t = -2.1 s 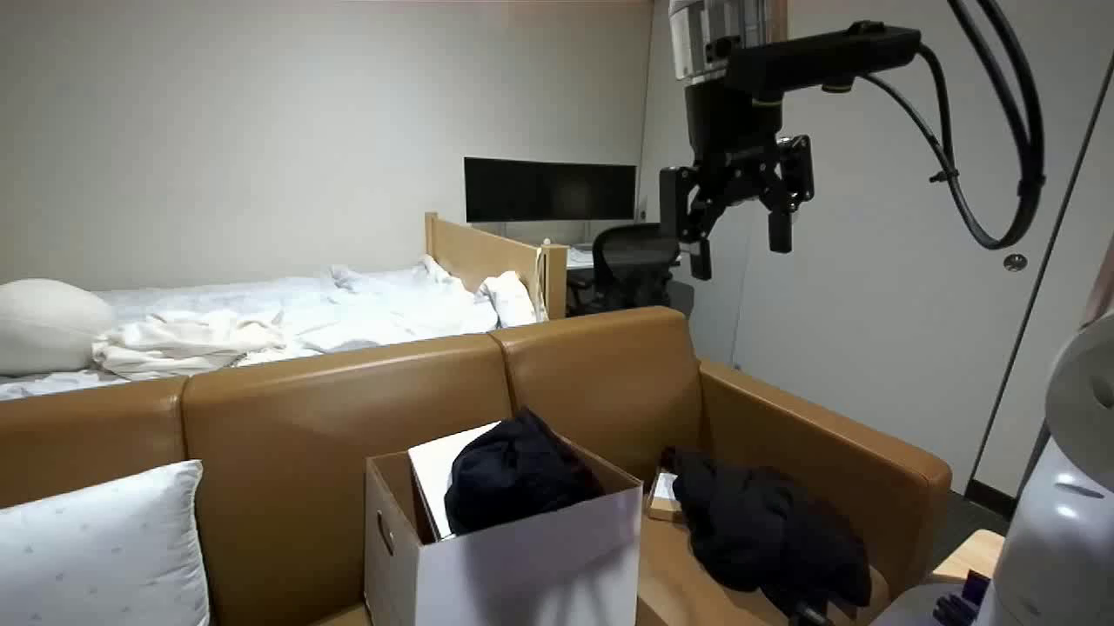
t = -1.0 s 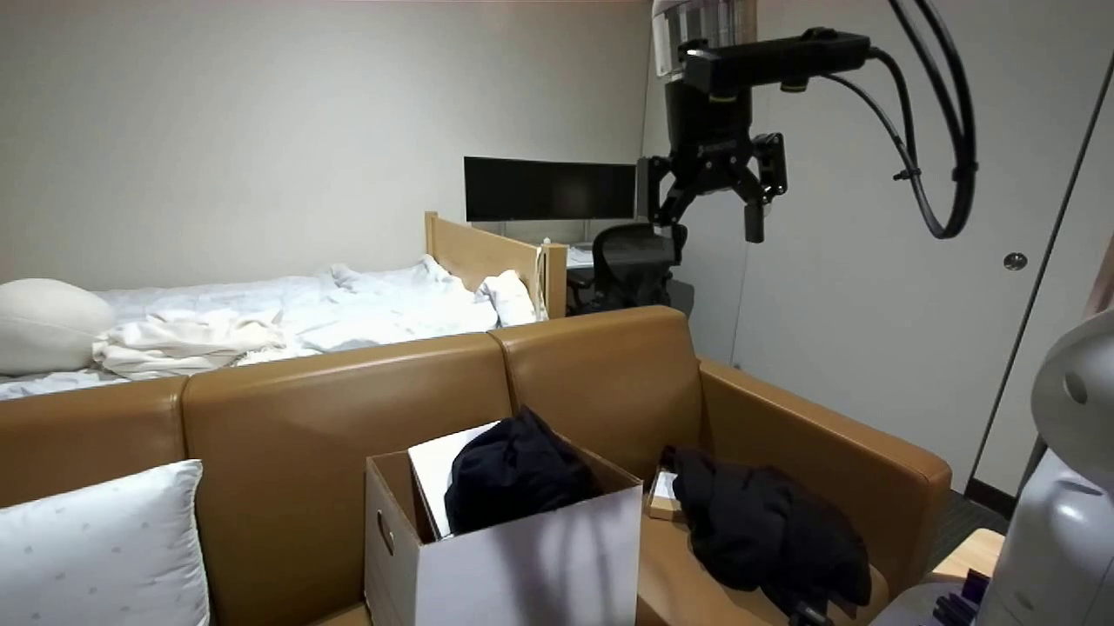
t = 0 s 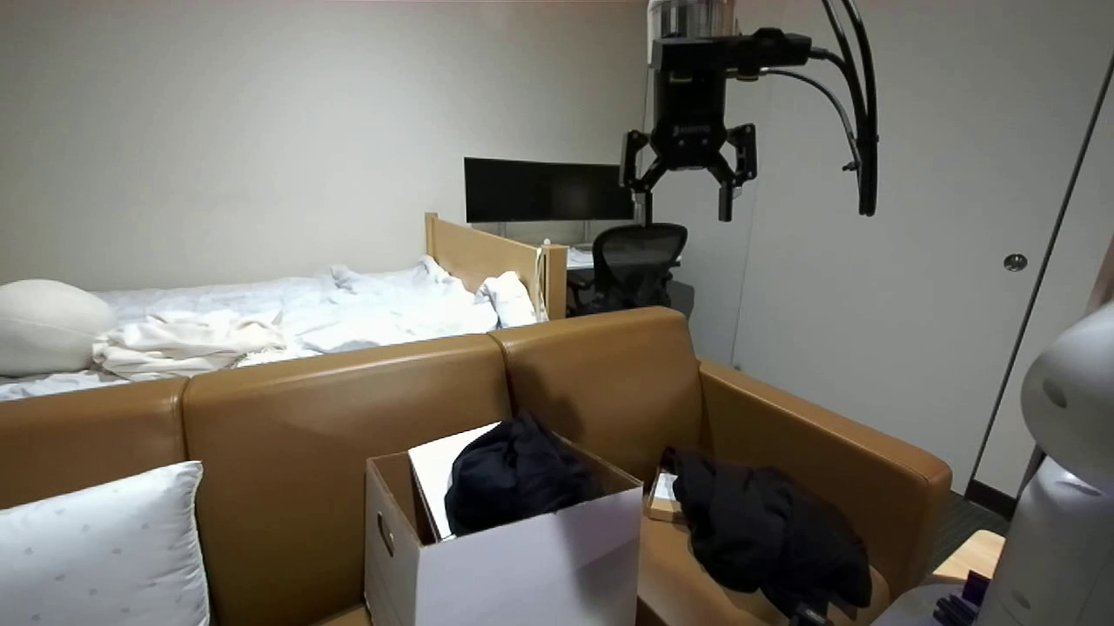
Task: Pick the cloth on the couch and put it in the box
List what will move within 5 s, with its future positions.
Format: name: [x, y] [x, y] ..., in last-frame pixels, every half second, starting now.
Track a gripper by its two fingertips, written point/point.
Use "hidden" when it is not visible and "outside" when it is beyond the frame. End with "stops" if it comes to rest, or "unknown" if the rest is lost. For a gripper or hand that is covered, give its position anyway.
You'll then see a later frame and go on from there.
gripper: [722, 220]/[651, 226] [751, 177]/[692, 180] [765, 174]/[713, 180] [751, 220]/[701, 226] [739, 228]/[689, 229] [722, 303]/[682, 291] [732, 321]/[692, 312] [744, 389]/[704, 381] [731, 484]/[692, 472] [727, 510]/[693, 499] [708, 505]/[692, 500]

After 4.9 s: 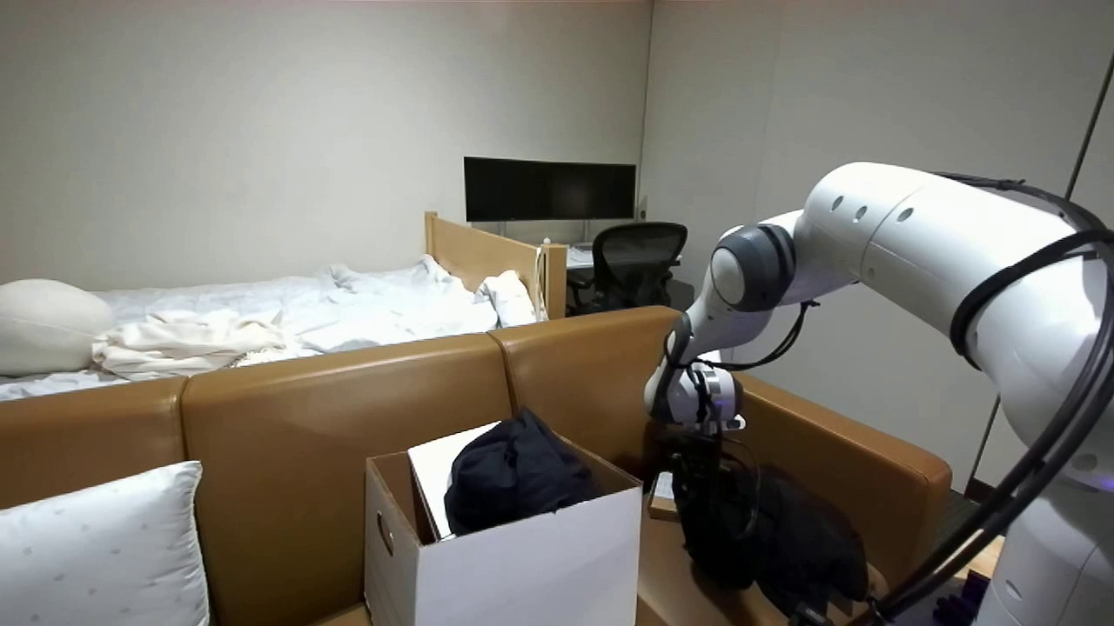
black sweatshirt: [766, 536] [768, 532] [764, 509] [759, 485] [752, 454] [741, 446] [708, 395] [680, 365] [651, 334] [602, 241] [569, 160]
gripper: [711, 507]/[692, 500] [699, 488]/[697, 488] [714, 437]/[712, 436] [734, 371]/[732, 371] [752, 326]/[750, 325] [736, 324]/[734, 323] [704, 239]/[702, 239] [697, 184]/[695, 184] [655, 158]/[652, 157] [617, 17]/[615, 16] outside

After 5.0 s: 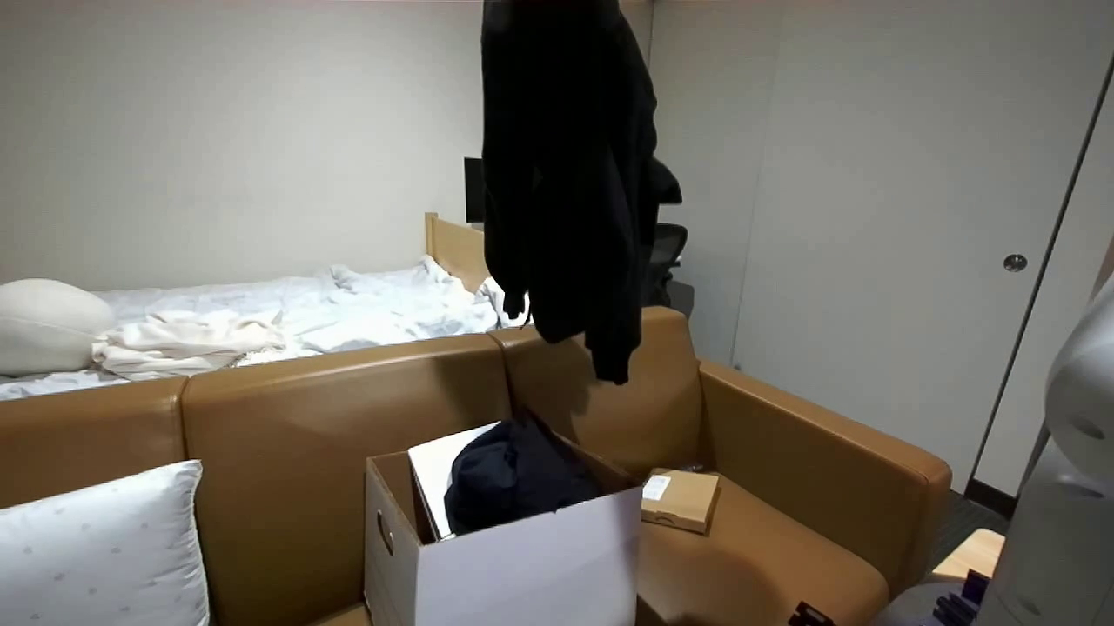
black sweatshirt: [569, 160] [502, 171] [460, 220] [493, 278] [501, 335] [516, 380] [522, 421] [519, 435] [519, 457] [518, 464] [518, 470]
gripper: outside outside outside [492, 114]/[490, 112] [451, 154]/[449, 151] [524, 240]/[522, 238] [512, 302]/[510, 300] [499, 324]/[498, 323] [501, 398]/[500, 396] [497, 453]/[495, 451] [489, 502]/[488, 500]

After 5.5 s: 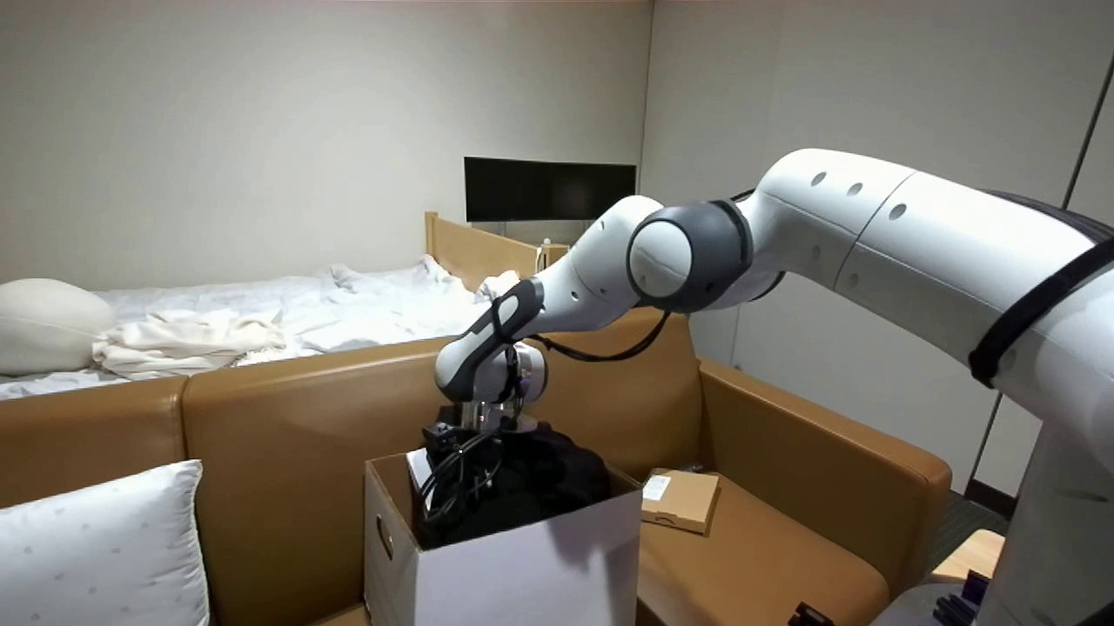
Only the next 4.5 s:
gripper: [479, 537]/[478, 536] [472, 539]/[469, 537] [473, 526]/[462, 519] [473, 420]/[454, 408] [547, 331]/[522, 330] [629, 277]/[592, 287] [673, 284]/[633, 295] [642, 330]/[602, 343] [614, 341]/[577, 353] [629, 345]/[592, 358]

